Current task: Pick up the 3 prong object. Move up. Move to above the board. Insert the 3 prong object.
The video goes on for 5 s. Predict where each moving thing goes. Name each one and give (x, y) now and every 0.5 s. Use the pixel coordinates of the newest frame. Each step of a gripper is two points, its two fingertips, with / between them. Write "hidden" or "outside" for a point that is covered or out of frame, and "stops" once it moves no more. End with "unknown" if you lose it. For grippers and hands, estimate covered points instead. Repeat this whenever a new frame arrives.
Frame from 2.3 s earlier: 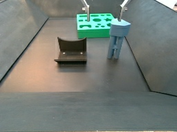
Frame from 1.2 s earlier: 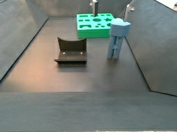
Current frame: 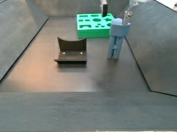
blue three-prong object: (118, 37) (118, 37) (118, 37) (115, 36) (116, 37) (117, 37) (119, 25) (121, 9) (116, 2) (106, 1) hidden
gripper: (105, 17)/(123, 24) (107, 20)/(124, 27) (108, 24)/(124, 32) (113, 29)/(120, 33) (114, 30)/(121, 34) (115, 29)/(122, 33) (117, 17)/(125, 20) outside/(125, 1) outside outside outside

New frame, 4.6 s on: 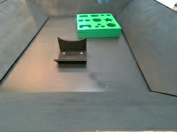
blue three-prong object: (105, 1) hidden hidden hidden (97, 0) (98, 1) (98, 3) (98, 5) (98, 7) (99, 9) (99, 10)
gripper: outside outside outside outside outside outside outside outside outside outside/(101, 1) (97, 1)/(102, 2)

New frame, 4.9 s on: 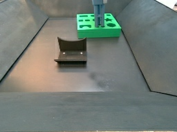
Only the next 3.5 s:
blue three-prong object: (99, 10) (99, 10) (100, 10) (100, 10) (100, 10) (100, 10) (100, 13) (98, 17)
gripper: (97, 0)/(102, 2) (97, 1)/(102, 2) (97, 1)/(102, 2) (98, 1)/(103, 2) (98, 1)/(103, 2) (99, 1)/(104, 3) (99, 5)/(104, 7) (97, 11)/(102, 14)

